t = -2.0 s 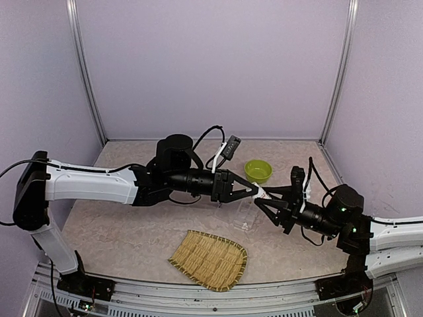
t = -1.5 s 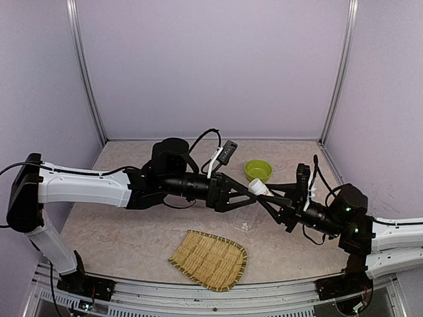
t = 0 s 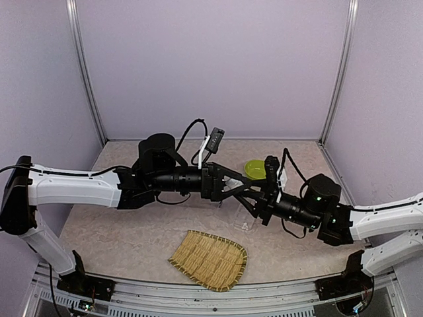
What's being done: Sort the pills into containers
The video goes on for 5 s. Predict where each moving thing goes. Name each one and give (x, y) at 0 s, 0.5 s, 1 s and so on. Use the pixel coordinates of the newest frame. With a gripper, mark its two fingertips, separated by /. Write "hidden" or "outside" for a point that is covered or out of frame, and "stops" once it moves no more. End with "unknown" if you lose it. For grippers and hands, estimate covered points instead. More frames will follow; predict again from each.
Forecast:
white pill bottle with label: (236, 186) (242, 189) (248, 191) (249, 191) (247, 190) (246, 189) (250, 185) (252, 185) (250, 186) (241, 190) (229, 194)
robot's left gripper: (242, 177)/(251, 183) (240, 180)/(250, 184) (238, 182)/(246, 183) (240, 182)/(244, 183) (242, 181)/(245, 182) (240, 181)/(248, 189) (239, 178)/(246, 185) (240, 181)/(247, 187) (240, 182)/(248, 189) (239, 185)/(247, 191) (239, 188)/(247, 193)
robot's right gripper: (234, 192)/(240, 185) (238, 195)/(243, 186) (242, 197)/(247, 188) (243, 195)/(249, 187) (243, 196)/(247, 189) (241, 194)/(246, 188) (246, 192)/(251, 185) (248, 192)/(255, 186) (248, 192)/(253, 185) (236, 197)/(241, 190) (223, 206)/(228, 199)

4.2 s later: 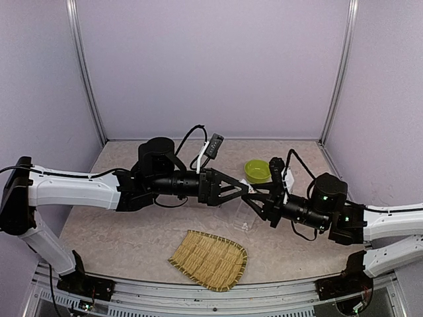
white pill bottle with label: (248, 188) (234, 192) (228, 195) (238, 194) (231, 194) (246, 195) (248, 195) (249, 195) (250, 197) (244, 195) (228, 191)
robot's left gripper: (240, 184)/(248, 190) (238, 187)/(247, 192) (240, 188)/(248, 194) (239, 188)/(248, 193) (237, 189)/(247, 193) (238, 189)/(246, 191) (239, 191)/(242, 192) (241, 191)/(244, 192) (241, 191)/(243, 193) (238, 188)/(241, 190) (219, 183)/(223, 184)
robot's right gripper: (243, 196)/(248, 189) (230, 201)/(235, 194) (225, 206)/(230, 198) (236, 199)/(242, 192) (229, 202)/(235, 194) (242, 200)/(249, 192) (242, 201)/(249, 193) (244, 202)/(249, 195) (242, 205)/(249, 197) (238, 212)/(253, 194) (238, 211)/(256, 192)

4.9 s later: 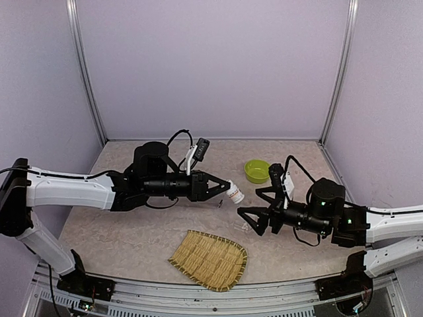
white pill bottle with label: (234, 192) (203, 186) (178, 183) (164, 186) (150, 188) (143, 190) (139, 192) (135, 194) (132, 196) stops
robot's left gripper: (225, 184)/(229, 185) (193, 175)/(198, 176) (165, 176)/(171, 176) (149, 178)/(155, 177) (139, 181)/(146, 180) (132, 184)/(139, 183) (129, 186)/(136, 185) (127, 189)/(134, 188) (124, 191)/(130, 189) stops

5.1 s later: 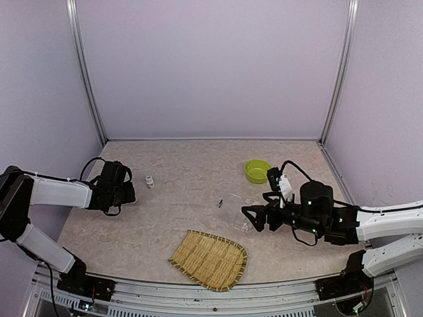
robot's left gripper: (122, 193)/(131, 191) (121, 193)/(134, 190) (116, 188)/(138, 183) (124, 186)/(148, 182) (143, 188)/(167, 189) (149, 183)/(170, 181) (170, 180)/(189, 177) (193, 191)/(213, 191) (200, 207)/(219, 207) (210, 212)/(227, 213) (216, 213)/(231, 214)
robot's right gripper: (243, 209)/(263, 196) (243, 209)/(263, 197) (242, 211)/(263, 198) (241, 211)/(262, 199) (251, 206)/(274, 199) (261, 209)/(283, 207) (264, 211)/(287, 210) (266, 218)/(290, 216) (261, 218)/(286, 216) (259, 216)/(284, 214) (257, 215)/(282, 212)

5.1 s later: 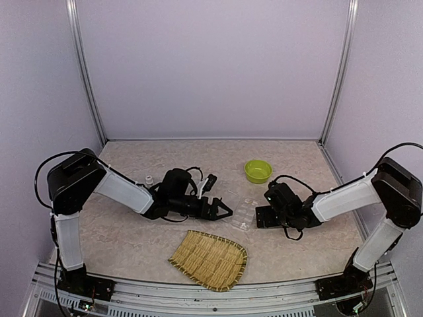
robot's right gripper: (257, 215)/(282, 212) (254, 213)/(279, 210) (250, 213)/(274, 209) (249, 213)/(272, 209) stops

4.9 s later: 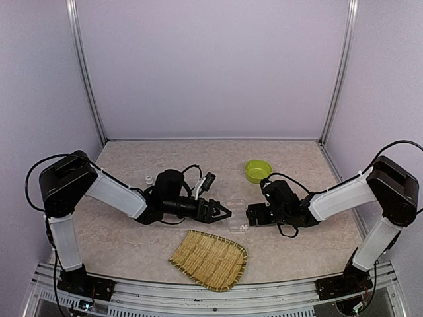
robot's left gripper: (220, 212)/(230, 214) (225, 213)/(237, 215) (229, 212)/(241, 215) (233, 214)/(246, 217) (237, 214)/(251, 217) (238, 214)/(253, 216) (238, 213)/(253, 216) (232, 210)/(249, 213) (219, 208)/(238, 212) (218, 213)/(238, 217) (218, 216)/(238, 220)
robot's right gripper: (247, 213)/(270, 210) (246, 213)/(270, 211) (246, 214)/(269, 211) (246, 214)/(269, 211) (247, 215)/(270, 212) (252, 218)/(275, 215) (251, 218)/(274, 215) (247, 219)/(270, 216) (248, 219)/(271, 216) (249, 219)/(273, 216) (237, 221)/(260, 215)

